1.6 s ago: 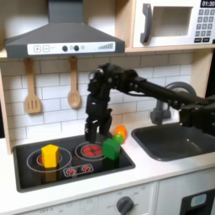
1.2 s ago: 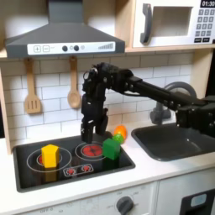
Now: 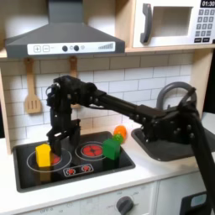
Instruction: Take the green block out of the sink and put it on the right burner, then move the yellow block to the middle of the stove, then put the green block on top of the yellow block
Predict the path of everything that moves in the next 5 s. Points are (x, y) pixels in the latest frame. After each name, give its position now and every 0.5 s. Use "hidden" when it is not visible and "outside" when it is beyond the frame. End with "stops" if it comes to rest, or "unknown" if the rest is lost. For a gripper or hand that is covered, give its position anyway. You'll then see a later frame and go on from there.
gripper: (65, 146) (62, 146) (71, 142) (72, 138) (59, 138) (45, 140) (41, 149) (52, 153) (52, 152) (51, 144) (47, 145)

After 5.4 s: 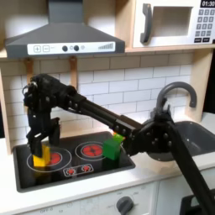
yellow block: (42, 155) (42, 155) (42, 155) (42, 155) (42, 155) (44, 155) (48, 156) (59, 156) (75, 156) (77, 154) (78, 152)
gripper: (45, 145) (43, 146) (44, 152) (44, 156) (45, 155) (46, 156) (51, 156) (63, 158) (79, 156) (80, 155) (82, 154)

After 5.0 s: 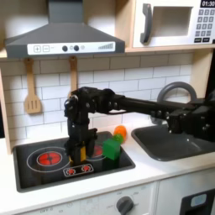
gripper: (82, 154) (82, 152) (82, 152) (84, 150) (83, 145) (85, 140) (94, 138) (110, 139) (117, 139) stops

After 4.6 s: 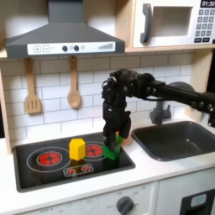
green cube: (112, 149) (112, 149) (112, 149) (112, 149) (112, 149) (112, 149) (112, 149) (111, 147) (110, 145) (108, 142) (105, 137)
gripper: (117, 138) (117, 138) (117, 138) (117, 140) (116, 141) (116, 144) (113, 145) (111, 144) (110, 145) (107, 137) (105, 133)

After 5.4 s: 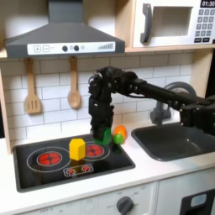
green cube: (102, 135) (99, 131) (96, 129) (90, 128) (85, 131) (81, 136) (78, 138) (78, 138) (78, 137) (79, 136) (78, 135)
gripper: (102, 132) (97, 127) (97, 125) (89, 124) (81, 124) (78, 130) (76, 136) (75, 136) (77, 133) (78, 133) (77, 131)

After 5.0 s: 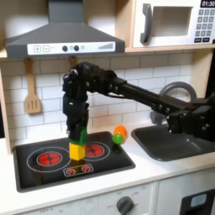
gripper: (77, 131) (76, 131) (76, 133) (77, 135) (77, 136) (78, 134) (78, 130) (79, 129) (77, 123) (71, 117) (66, 114)

